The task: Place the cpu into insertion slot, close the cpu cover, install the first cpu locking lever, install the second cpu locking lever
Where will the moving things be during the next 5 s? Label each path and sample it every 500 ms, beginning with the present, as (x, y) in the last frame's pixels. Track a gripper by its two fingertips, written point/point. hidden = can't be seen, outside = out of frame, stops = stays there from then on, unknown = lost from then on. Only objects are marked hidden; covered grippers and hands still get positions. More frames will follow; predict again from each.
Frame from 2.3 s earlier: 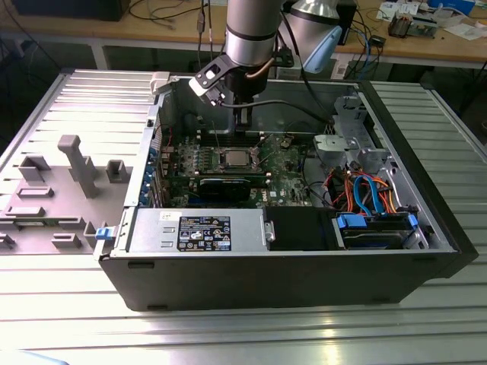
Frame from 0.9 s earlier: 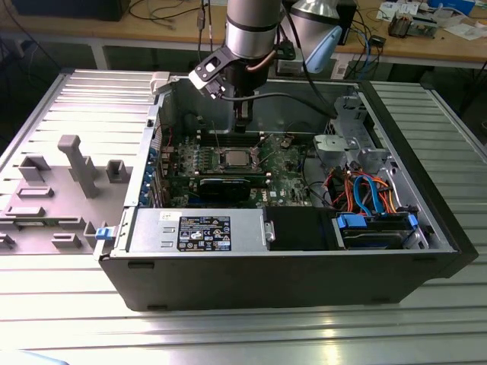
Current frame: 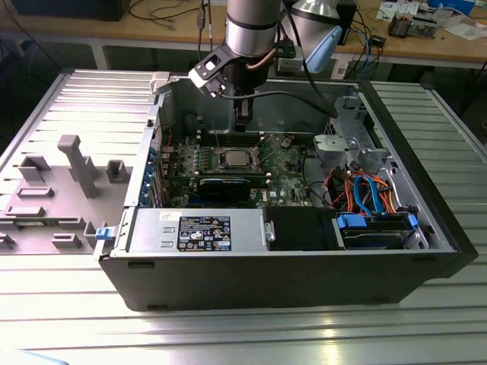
gripper: (240, 130)/(240, 130) (242, 130)/(242, 130) (244, 130)/(244, 130) (247, 131)/(247, 130) (249, 131)/(249, 130) (252, 131)/(252, 131) (253, 131)/(253, 131) (255, 132)/(255, 132) (259, 132)/(259, 132) (264, 133)/(264, 133) (273, 135)/(273, 134)

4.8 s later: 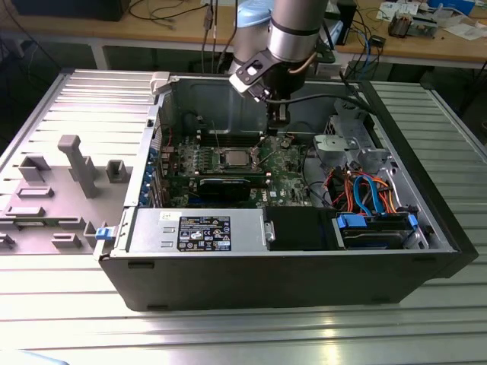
gripper: (270, 134)/(270, 134) (277, 135)/(277, 135) (282, 137)/(282, 137) (283, 141)/(283, 140) (283, 142)/(282, 142) (280, 142)/(280, 142) (275, 142)/(275, 142) (273, 142)/(273, 142) stops

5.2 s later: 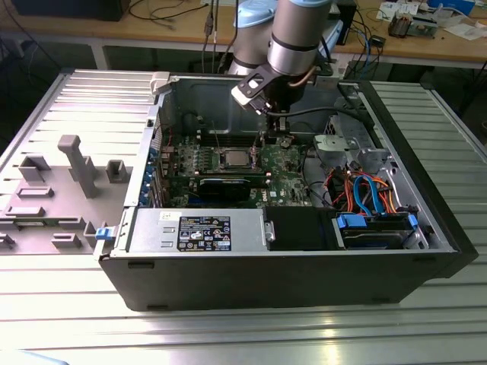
metal CPU socket cover: (258, 147) (257, 147) (257, 147) (255, 147) (249, 148) (243, 152) (238, 155) stops
gripper: (270, 142)/(269, 142) (268, 142)/(268, 142) (266, 142)/(266, 142) (264, 142)/(264, 142) (262, 142)/(262, 142) (259, 142)/(259, 142) (255, 143)/(255, 143) (248, 147)/(248, 147) (243, 149)/(243, 149) (235, 152)/(235, 152) (232, 154)/(232, 154)

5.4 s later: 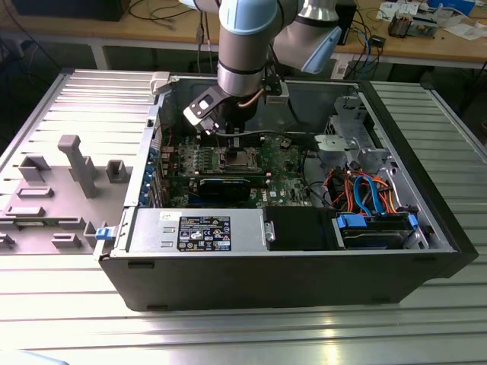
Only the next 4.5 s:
gripper: (231, 156)/(231, 156) (231, 157)/(231, 157) (231, 156)/(231, 156) (232, 152)/(232, 152) (233, 151)/(233, 151) (233, 149)/(233, 148) stops

